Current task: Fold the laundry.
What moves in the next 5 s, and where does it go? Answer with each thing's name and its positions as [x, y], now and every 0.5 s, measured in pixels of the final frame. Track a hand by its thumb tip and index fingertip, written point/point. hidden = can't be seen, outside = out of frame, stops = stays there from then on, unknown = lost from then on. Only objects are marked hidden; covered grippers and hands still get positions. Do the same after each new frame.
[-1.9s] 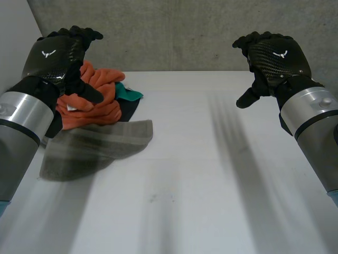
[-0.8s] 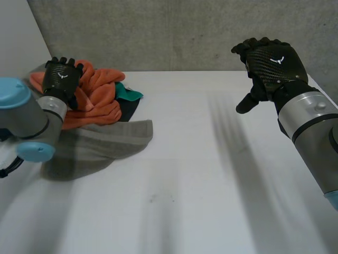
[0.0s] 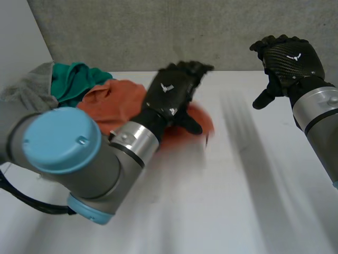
orange towel: [143, 116] [148, 134] [148, 138] [148, 138] [145, 135] [141, 130] [167, 132] [193, 98] [196, 88] [206, 113] [217, 137]
left robot hand: [200, 132]/[212, 68] [102, 135]/[116, 89] [89, 125]/[100, 95] [91, 122]/[101, 94] [94, 102]/[104, 78] [101, 84]/[111, 64] [111, 111]/[121, 91] [118, 78]/[128, 58] [127, 90]/[140, 63] [125, 134]/[136, 106] [114, 148]/[117, 124]
right robot hand: [255, 106]/[251, 49] [236, 146]/[223, 96] [229, 165]/[214, 118] [227, 171]/[212, 125] [198, 180]/[193, 135] [175, 177]/[179, 142] [219, 144]/[218, 126] [270, 67]/[265, 50] [268, 85]/[260, 63] [279, 133]/[272, 113] [305, 151]/[301, 138]

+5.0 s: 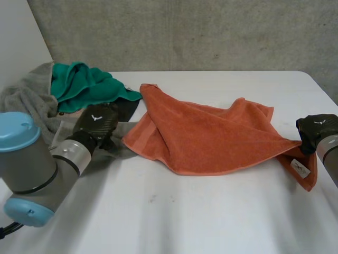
orange towel: [217, 137] [217, 137] [217, 140] [216, 138] [215, 90] [211, 63] [203, 125] [208, 163] [213, 164] [215, 155] [215, 153]
left robot hand: [114, 148]/[117, 124] [128, 149]/[144, 121] [112, 148]/[126, 125] [101, 132]/[113, 112] [94, 83]/[103, 60] [90, 71]/[96, 47] [86, 130]/[96, 105] [68, 213]/[93, 181] [95, 163]/[108, 139] [114, 131]/[123, 110] [110, 138]/[122, 103]
right robot hand: [305, 151]/[301, 138] [301, 155]/[297, 139] [317, 156]/[308, 140] [326, 142]/[314, 124] [317, 95]/[307, 75] [297, 97]/[290, 75] [285, 152]/[286, 133] outside [322, 154]/[308, 135] [312, 144]/[298, 117] [325, 157]/[310, 119]

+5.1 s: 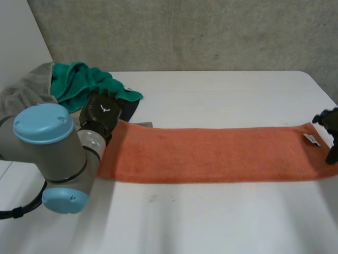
orange towel: [215, 153] [217, 153] [251, 156] [219, 156] [208, 157] [194, 157] [189, 157] [189, 157] [188, 157] [216, 145] [254, 131]
left robot hand: [108, 141]/[121, 103] [108, 150]/[122, 110] [105, 144]/[119, 103] [124, 143]/[140, 99] [153, 147]/[170, 98] [135, 144]/[149, 94] [151, 164]/[164, 117] [167, 163]/[185, 115] [175, 162]/[207, 111] [177, 162]/[215, 111] [175, 161]/[213, 110]
right robot hand: [329, 161]/[314, 121] [337, 158]/[331, 139] [335, 114]/[325, 91] [235, 147]/[209, 111] [238, 168]/[223, 124] [194, 175]/[171, 134] [195, 177]/[180, 137] [224, 166]/[219, 125] [217, 180]/[210, 139] [240, 154]/[234, 125] [278, 130]/[274, 111]

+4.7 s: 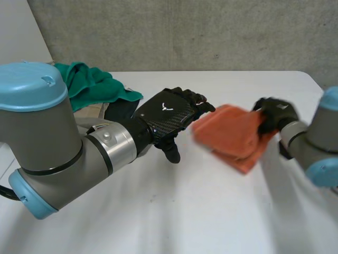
orange towel: [235, 137] [267, 127] [299, 118] [318, 112] stops
grey towel: [69, 130] [69, 130] [69, 130] [69, 130] [69, 130] [95, 135] [161, 150] [163, 155] [159, 151] [158, 150] [161, 151]
left robot hand: [176, 161]/[214, 110] [175, 161]/[212, 110] [173, 161]/[210, 111] [164, 149]/[195, 98] [123, 139]/[144, 94] [119, 154]/[137, 115] [210, 163]/[236, 108] [96, 147]/[115, 112] [73, 170]/[86, 135] [66, 176]/[79, 143] [67, 182]/[83, 150]
right robot hand: [260, 131]/[255, 110] [290, 130]/[287, 111] [319, 128]/[318, 113] [336, 127]/[337, 114] outside [270, 120]/[261, 68] [278, 136]/[268, 87] [252, 179]/[229, 134] [223, 170]/[205, 136] [238, 150]/[225, 125] [266, 156]/[252, 123]

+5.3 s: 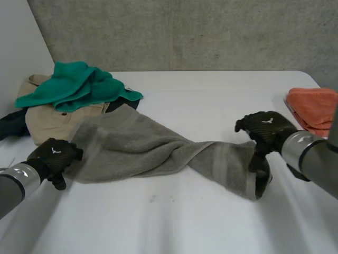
grey towel: [161, 151] [161, 151] [162, 149] [163, 147] [168, 134] [175, 114] [182, 94] [193, 163] [196, 155] [180, 19] [186, 111]
left robot hand: [62, 188]/[80, 158] [68, 177]/[81, 156] [66, 162]/[77, 144] [64, 147]/[73, 132] [71, 132]/[79, 116] [85, 117]/[92, 98] [98, 102]/[105, 80] [77, 214]/[98, 186] [97, 150]/[109, 127] outside [88, 160]/[106, 133]
right robot hand: [252, 169]/[237, 130] [245, 175]/[231, 135] [240, 164]/[231, 136] [236, 153]/[231, 136] [243, 137]/[238, 123] [258, 117]/[251, 99] [273, 97]/[263, 76] [317, 203]/[295, 180] [301, 145]/[284, 125] outside [308, 138]/[290, 113]

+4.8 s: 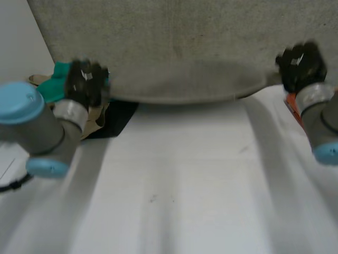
grey towel: [189, 82] [181, 155] [176, 142] [170, 129] [166, 126] [195, 151] [209, 78] [199, 67] [195, 144] [203, 171] [208, 163]
left robot hand: [99, 104]/[107, 82] [72, 243]/[104, 208] [89, 151]/[104, 128] [95, 97]/[101, 80] [91, 101]/[96, 85] [75, 172]/[90, 148] outside [93, 108]/[100, 87] [72, 190]/[92, 160] [85, 185]/[104, 158] [112, 128]/[123, 99]
right robot hand: [289, 90]/[279, 66] [336, 211]/[305, 184] [263, 185]/[250, 142] [223, 167]/[223, 133] [252, 149]/[254, 133] [321, 156]/[308, 139] outside [297, 99]/[287, 76] [320, 162]/[306, 141] [324, 175]/[307, 154] [308, 150]/[292, 117]

